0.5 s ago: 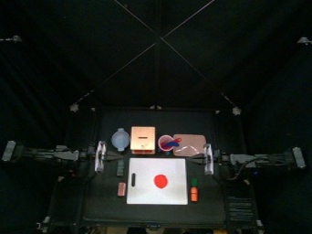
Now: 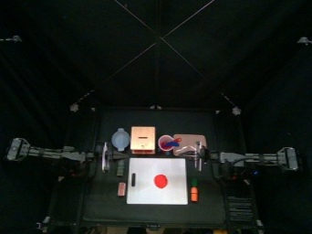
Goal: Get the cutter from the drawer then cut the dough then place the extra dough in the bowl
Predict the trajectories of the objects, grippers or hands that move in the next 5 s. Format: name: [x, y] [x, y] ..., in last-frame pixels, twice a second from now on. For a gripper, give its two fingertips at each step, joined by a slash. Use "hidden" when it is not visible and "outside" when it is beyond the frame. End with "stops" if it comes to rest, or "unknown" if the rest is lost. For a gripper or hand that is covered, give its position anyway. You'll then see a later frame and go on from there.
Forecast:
left gripper: [128, 157]/[128, 156] [135, 157]/[134, 156] [141, 158]/[140, 157] [141, 158]/[140, 157] [143, 157]/[141, 155] [145, 154]/[140, 153] [145, 152]/[140, 151] [145, 152]/[140, 151] [144, 153]/[141, 153] [144, 156]/[142, 155] [144, 159]/[142, 158]
right gripper: [179, 154]/[179, 153] [158, 146]/[158, 145] [136, 138]/[136, 137] stops

